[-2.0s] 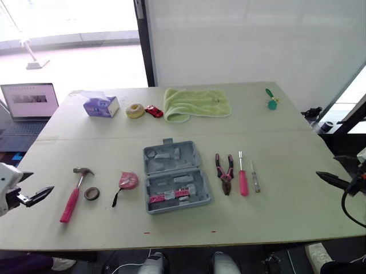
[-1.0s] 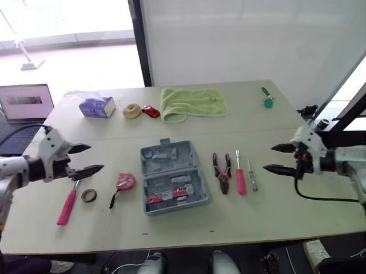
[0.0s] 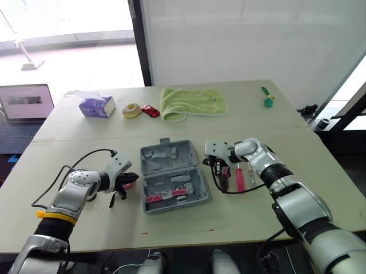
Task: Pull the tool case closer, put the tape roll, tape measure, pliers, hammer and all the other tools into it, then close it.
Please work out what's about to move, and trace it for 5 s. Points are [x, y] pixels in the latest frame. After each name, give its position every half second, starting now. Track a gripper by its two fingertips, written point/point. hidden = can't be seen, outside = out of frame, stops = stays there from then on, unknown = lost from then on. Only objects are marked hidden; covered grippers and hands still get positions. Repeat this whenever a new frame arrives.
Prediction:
grey tool case: [174, 178] [173, 175] [173, 176] [176, 187] [178, 198] [180, 209] [177, 216] [178, 219] stops
left gripper: [137, 175]/[140, 177] [145, 173]/[148, 174] [146, 173]/[148, 174] [146, 184]/[149, 185] [148, 193]/[150, 194] [149, 202]/[152, 204] [144, 210]/[145, 212] [145, 212]/[147, 213] [146, 213]/[148, 214] [147, 212]/[149, 214] [110, 194]/[113, 195]
right gripper: [204, 160]/[202, 163] [196, 164]/[194, 166] [198, 167]/[196, 168] [200, 176]/[198, 178] [204, 188]/[202, 190] [208, 200]/[206, 201] [206, 206]/[204, 208] [206, 207]/[204, 210] [207, 208]/[205, 211] [207, 212]/[206, 213] [241, 195]/[239, 197]

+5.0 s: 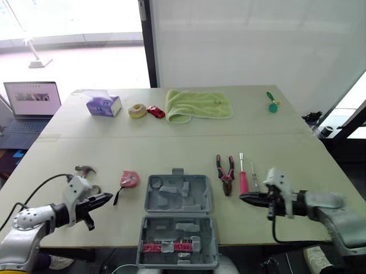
black tape roll: [91, 194] [91, 194] [91, 194] [94, 191] [95, 191] [95, 191] [95, 190] [95, 179] [143, 167] [157, 177] [155, 183]
left gripper: [110, 194]/[113, 195] [41, 206]/[61, 216] [29, 210]/[55, 215] [45, 222]/[75, 222] [73, 202]/[94, 201] [89, 186]/[103, 186] [92, 185]/[103, 185] [93, 173]/[102, 175] [145, 164]/[149, 168] [160, 174]/[163, 179] [158, 180]/[162, 186]
right gripper: [241, 195]/[239, 197] [324, 188]/[305, 196] [271, 161]/[262, 172] [221, 153]/[222, 173] [207, 148]/[211, 171] [212, 148]/[215, 171] [214, 148]/[215, 171] [216, 147]/[215, 169] [221, 152]/[217, 175] [224, 156]/[217, 179] [225, 156]/[218, 179]

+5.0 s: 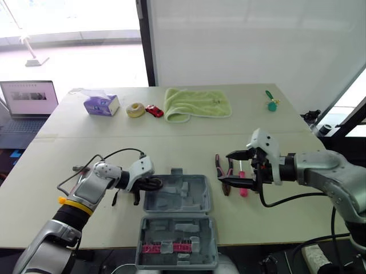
left gripper: [158, 180]/[162, 186] [157, 180]/[160, 186] [153, 174]/[157, 186] [155, 174]/[158, 183] [153, 177]/[158, 184] [130, 172]/[139, 182] [107, 168]/[121, 181] [66, 182]/[85, 192] [47, 194]/[71, 200] [91, 173]/[110, 184] [101, 183]/[122, 189]
right gripper: [225, 156]/[218, 179] [224, 156]/[217, 179] [224, 155]/[217, 178] [223, 157]/[216, 180] [227, 158]/[219, 180] [249, 166]/[238, 184] [270, 173]/[257, 189] [302, 186]/[284, 197] [306, 190]/[288, 200] [251, 166]/[244, 187] [236, 165]/[234, 189]

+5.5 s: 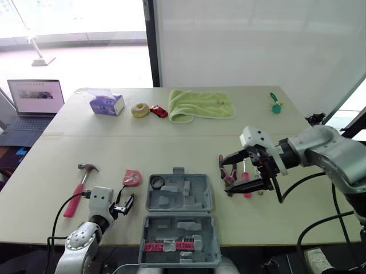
pink tape measure: [132, 179] [129, 186] [125, 193] [122, 203] [119, 213] [116, 220] [114, 221] [119, 215] [134, 197] [150, 179] [170, 174]
left gripper: [112, 193]/[134, 194] [115, 201]/[129, 201] [118, 209]/[123, 208] [112, 213]/[120, 219] [102, 216]/[117, 231] [100, 208]/[113, 232] [114, 207]/[119, 233] [122, 202]/[127, 227] [136, 184]/[141, 209] [150, 166]/[155, 191] [152, 164]/[156, 189]
right gripper: [221, 164]/[224, 191] [219, 167]/[222, 193] [217, 170]/[220, 195] [215, 172]/[218, 197] [212, 173]/[215, 198] [212, 176]/[213, 202] [214, 173]/[214, 198] [209, 169]/[208, 191] [190, 167]/[189, 180] [172, 164]/[170, 170] [176, 168]/[174, 170]

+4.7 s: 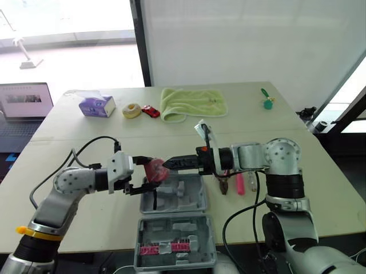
pink tape measure: [156, 171] [179, 176] [201, 181] [219, 201] [228, 214] [230, 215] [230, 214] [229, 213] [217, 185] [197, 180] [194, 184]
left gripper: [156, 159]/[161, 183] [149, 167]/[153, 193] [142, 175]/[145, 203] [143, 184]/[143, 215] [148, 188]/[146, 220] [147, 190]/[146, 221] [144, 192]/[144, 224] [141, 195]/[142, 227] [135, 192]/[138, 222] [131, 195]/[137, 224] [130, 196]/[137, 224]
right gripper: [165, 163]/[162, 166] [184, 171]/[182, 173] [204, 179]/[202, 181] [218, 200]/[217, 202] [236, 215]/[234, 217] [241, 214]/[237, 220] [235, 209]/[230, 221] [229, 204]/[223, 222] [217, 176]/[212, 196] [199, 172]/[196, 191] [194, 174]/[191, 194]

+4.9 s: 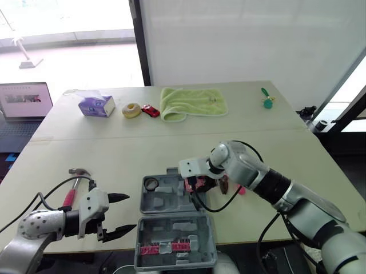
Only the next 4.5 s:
left gripper: [130, 196]/[137, 225] [130, 194]/[137, 223] [132, 192]/[140, 220] [133, 182]/[140, 208] [131, 183]/[138, 209] [130, 183]/[137, 208] [96, 176]/[111, 195] [58, 180]/[80, 191] [30, 208]/[55, 213] [109, 163]/[121, 183]
right gripper: [194, 175]/[192, 194] [192, 171]/[190, 194] [198, 167]/[195, 187] [192, 174]/[192, 179] [192, 174]/[191, 183] [193, 176]/[192, 187] [233, 166]/[225, 178] [280, 165]/[263, 177] [328, 190]/[301, 194] [275, 175]/[253, 187]

